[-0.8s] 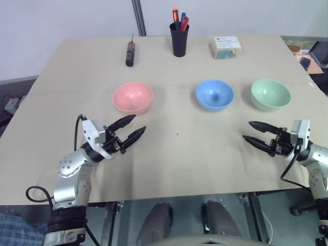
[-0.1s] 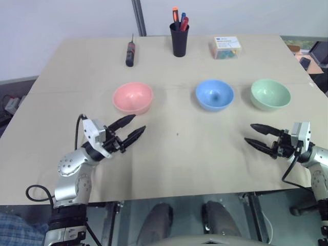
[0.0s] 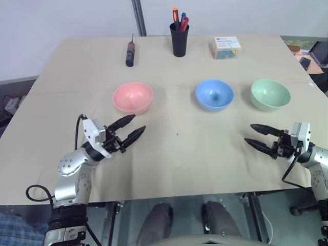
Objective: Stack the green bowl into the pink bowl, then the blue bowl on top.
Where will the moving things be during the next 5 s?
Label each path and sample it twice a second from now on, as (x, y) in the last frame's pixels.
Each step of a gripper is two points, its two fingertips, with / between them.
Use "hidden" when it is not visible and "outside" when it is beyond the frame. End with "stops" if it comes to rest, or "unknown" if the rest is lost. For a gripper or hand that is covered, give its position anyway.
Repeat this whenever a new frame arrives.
pink bowl: (133, 98) (134, 98) (137, 98) (137, 99) (137, 98) (134, 98) (147, 102) (171, 119) (182, 127) stops
left gripper: (136, 114)/(146, 126) (125, 101)/(137, 111) (125, 92)/(137, 101) (137, 85)/(148, 97) (137, 98)/(149, 114) (140, 104)/(146, 111) (150, 111)/(157, 117) (175, 128)/(176, 138) (182, 117)/(184, 137) (147, 103)/(153, 126) (123, 107)/(129, 128)
right gripper: (250, 125)/(244, 138) (247, 123)/(241, 138) (245, 122)/(239, 138) (244, 125)/(238, 140) (245, 126)/(240, 142) (246, 127)/(240, 143) (247, 128)/(241, 143) (247, 127)/(241, 143) (247, 126)/(241, 143) (263, 105)/(254, 118) (271, 84)/(261, 96)

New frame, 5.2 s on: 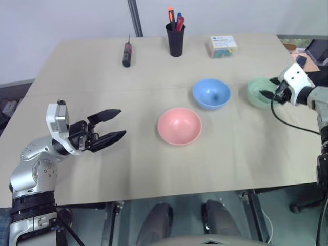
green bowl: (266, 93) (268, 93) (270, 93) (218, 100) (187, 105) (180, 122) stops
blue bowl: (212, 94) (212, 94) (212, 94) (212, 94) (212, 94) (212, 94) (212, 94) (212, 92) (204, 86) (179, 89) (178, 123)
left gripper: (121, 110)/(127, 131) (122, 113)/(127, 133) (122, 114)/(127, 135) (123, 107)/(128, 128) (126, 105)/(131, 126) (126, 105)/(131, 127) (128, 103)/(133, 125) (128, 104)/(133, 125) (128, 104)/(132, 125) (128, 102)/(131, 124) (128, 100)/(132, 122)
right gripper: (269, 80)/(259, 91) (263, 102)/(255, 113) (262, 104)/(257, 107) (226, 109)/(216, 122) (193, 118)/(187, 129) (184, 108)/(189, 137) (204, 90)/(202, 115) (203, 101)/(202, 112) (199, 103)/(198, 107) (177, 107)/(177, 116) (169, 112)/(175, 135)

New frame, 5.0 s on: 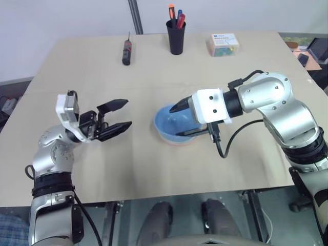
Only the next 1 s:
left gripper: (128, 100)/(132, 122) (127, 115)/(136, 134) (129, 116)/(139, 135)
right gripper: (169, 112)/(175, 135) (248, 106)/(242, 125) (256, 122)/(252, 139)

